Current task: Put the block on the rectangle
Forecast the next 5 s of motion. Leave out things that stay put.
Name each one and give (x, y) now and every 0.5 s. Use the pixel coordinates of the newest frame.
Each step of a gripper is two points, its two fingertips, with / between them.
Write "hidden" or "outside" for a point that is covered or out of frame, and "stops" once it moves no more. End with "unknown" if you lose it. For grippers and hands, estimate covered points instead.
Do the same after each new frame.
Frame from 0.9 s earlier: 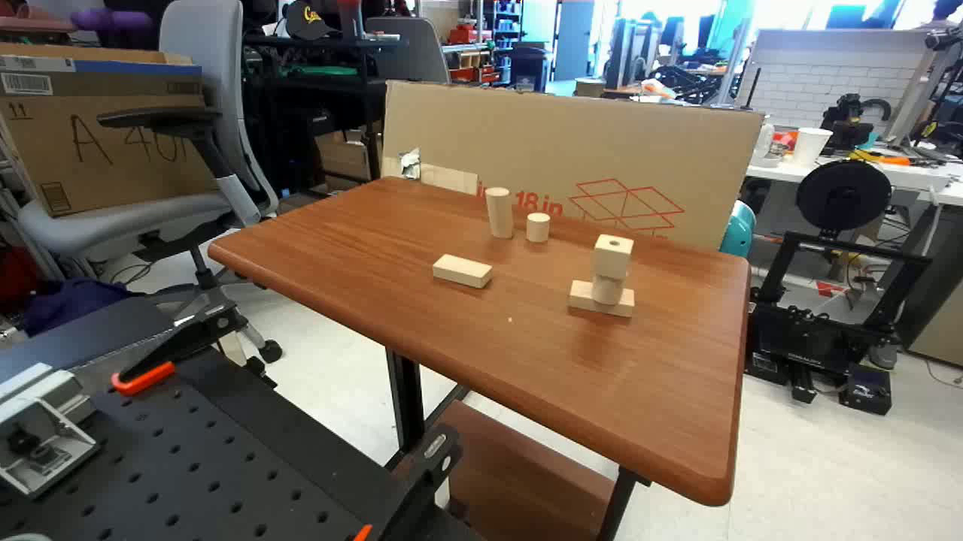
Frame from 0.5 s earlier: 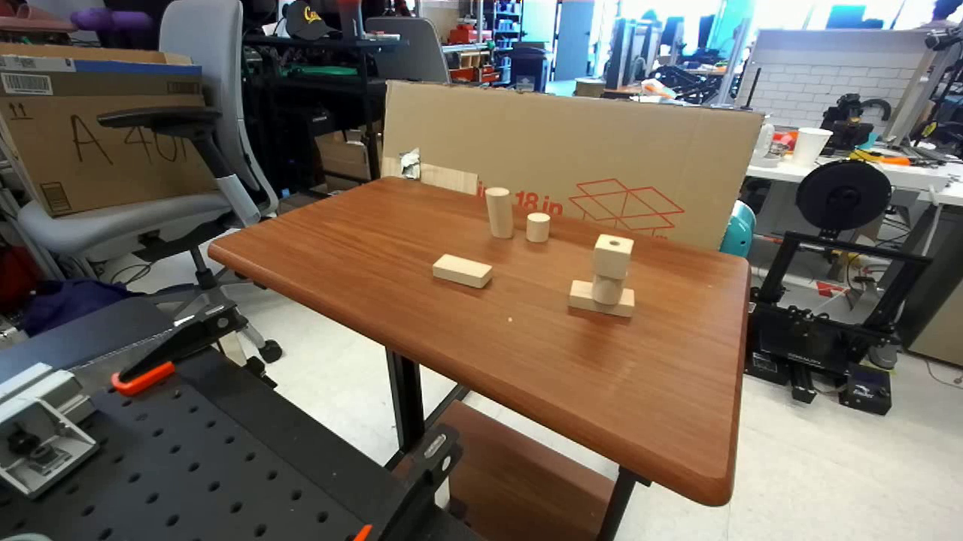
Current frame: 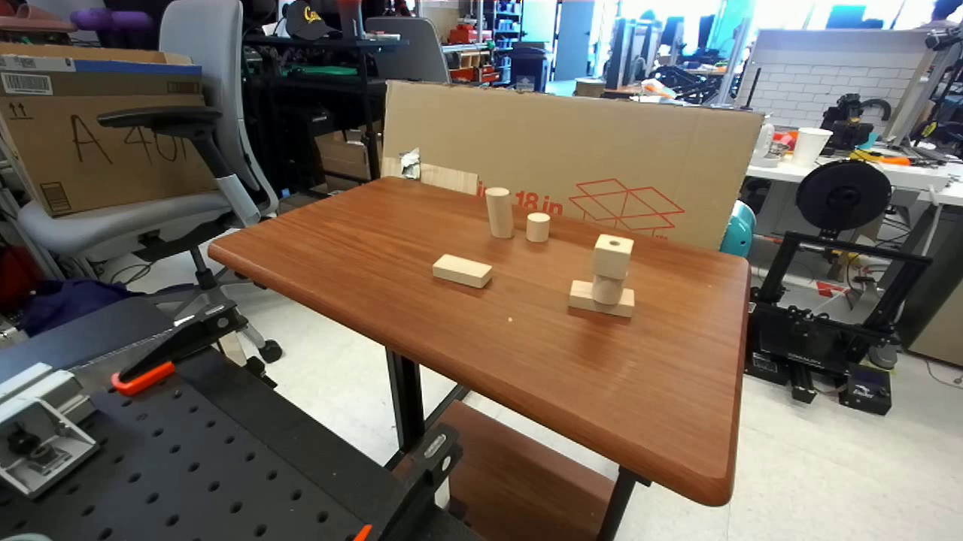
wooden cube with hole: (611, 257) (611, 257) (611, 257) (611, 257) (611, 257) (611, 257) (611, 257) (611, 257) (610, 256) (603, 254) (571, 245)
gripper: outside outside outside/(527, 9) (738, 94)/(581, 97) (708, 176)/(576, 164) (691, 203)/(574, 183) (671, 231)/(566, 208) (664, 258)/(564, 234) (655, 270)/(573, 249) (632, 255)/(598, 247) (632, 235)/(598, 229)

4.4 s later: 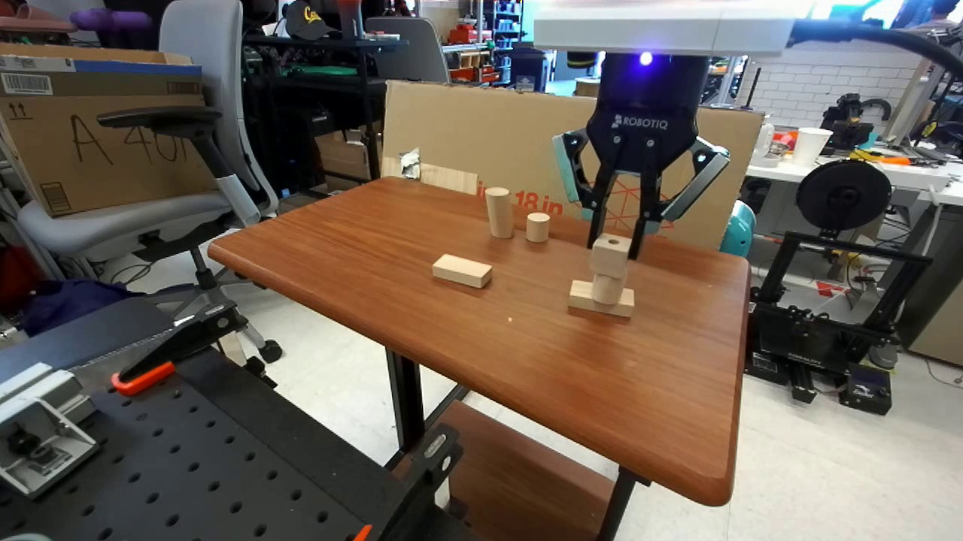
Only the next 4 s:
wooden cube with hole: (609, 255) (578, 247) (546, 238) (513, 234) (480, 243) (467, 247) (462, 254) stops
gripper: (632, 259)/(594, 250) (640, 238)/(605, 232) (574, 228)/(545, 222) (528, 236)/(502, 230) (494, 244)/(469, 238) (483, 246)/(458, 240) (477, 256)/(452, 249) (495, 251)/(436, 237) (506, 165)/(434, 153)

